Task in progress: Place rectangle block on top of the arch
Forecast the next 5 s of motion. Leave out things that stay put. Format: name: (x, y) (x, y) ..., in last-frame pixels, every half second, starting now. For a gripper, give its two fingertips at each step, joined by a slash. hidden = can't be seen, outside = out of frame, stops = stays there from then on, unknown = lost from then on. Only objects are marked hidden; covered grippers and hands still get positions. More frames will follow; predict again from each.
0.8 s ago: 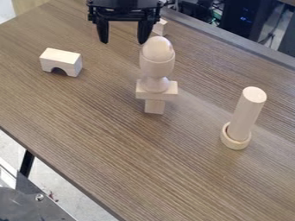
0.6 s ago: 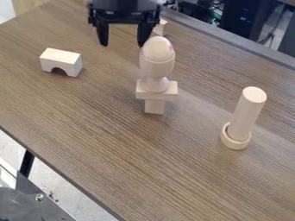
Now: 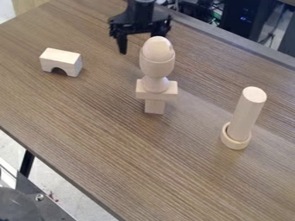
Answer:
wooden rectangular block: hidden (154, 25) (154, 25) (154, 25) (154, 25) (147, 16) (139, 8) (114, 2) (85, 6) (71, 20) (67, 34)
black robot gripper: (123, 54)/(157, 49) (141, 43)/(169, 36) (144, 39)/(167, 32) (148, 36)/(166, 29) (151, 32)/(165, 25) (146, 24)/(156, 16) (140, 15)/(147, 7) (114, 6)/(120, 1) (88, 12)/(94, 4) (75, 28)/(82, 17) (71, 42)/(81, 30)

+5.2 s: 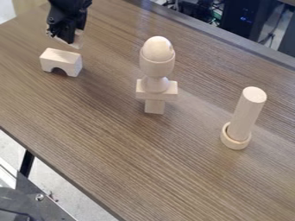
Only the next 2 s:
wooden rectangular block: (66, 36) (65, 41) (65, 43) (64, 44) (60, 44)
black robot gripper: (70, 44)/(80, 31) (69, 51)/(79, 38) (70, 53)/(79, 39) (69, 53)/(78, 40) (66, 53)/(74, 40)

